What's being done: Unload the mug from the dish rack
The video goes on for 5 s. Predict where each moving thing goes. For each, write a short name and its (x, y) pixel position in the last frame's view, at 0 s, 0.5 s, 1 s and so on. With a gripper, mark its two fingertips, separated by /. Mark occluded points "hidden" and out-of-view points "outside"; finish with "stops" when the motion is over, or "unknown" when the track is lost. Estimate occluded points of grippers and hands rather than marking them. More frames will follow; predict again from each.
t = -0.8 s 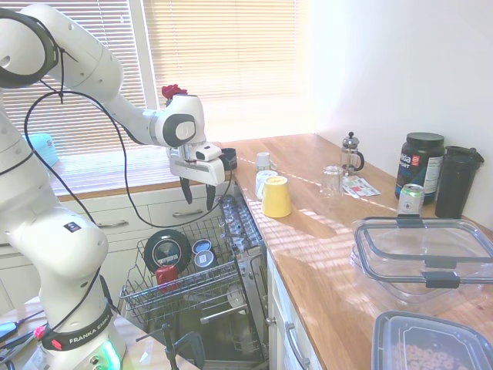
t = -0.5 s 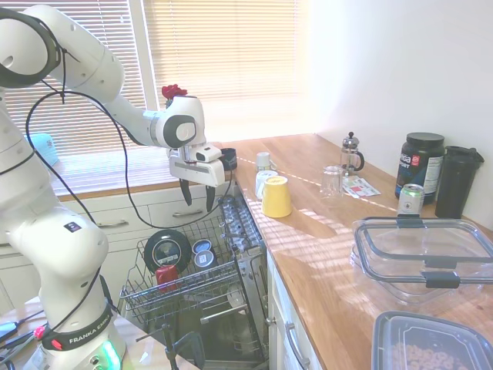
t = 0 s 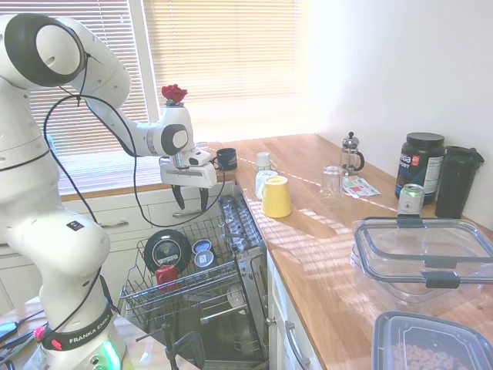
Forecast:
gripper: (204, 210)/(185, 208) (198, 210)/(179, 210) (194, 224)/(176, 224) (201, 229)/(183, 231) (204, 234)/(186, 237) (205, 239)/(187, 242) (210, 234)/(193, 239) (211, 235)/(194, 241) (212, 240)/(195, 245) (214, 243)/(199, 247) (208, 247)/(200, 250)

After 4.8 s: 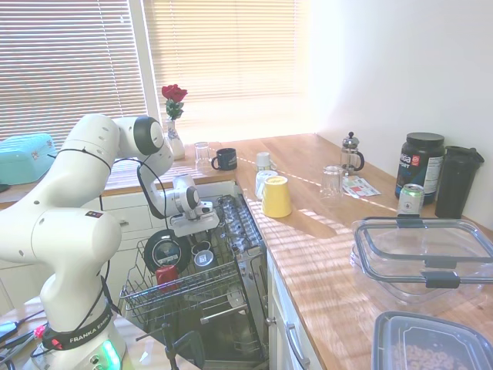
dark blue mug: (204, 255) (204, 256) (203, 254) (201, 243) (198, 231) (204, 211) (215, 186) (228, 170) (244, 172) (249, 176) (249, 176)
gripper: (211, 246)/(200, 249) (205, 248)/(203, 249) (204, 248)/(202, 248) (199, 237)/(198, 237) (199, 226)/(198, 226) (201, 199)/(199, 199) (215, 169)/(214, 169) (234, 164)/(233, 164) (251, 167)/(250, 167) (254, 172)/(253, 172) (258, 171)/(254, 171)

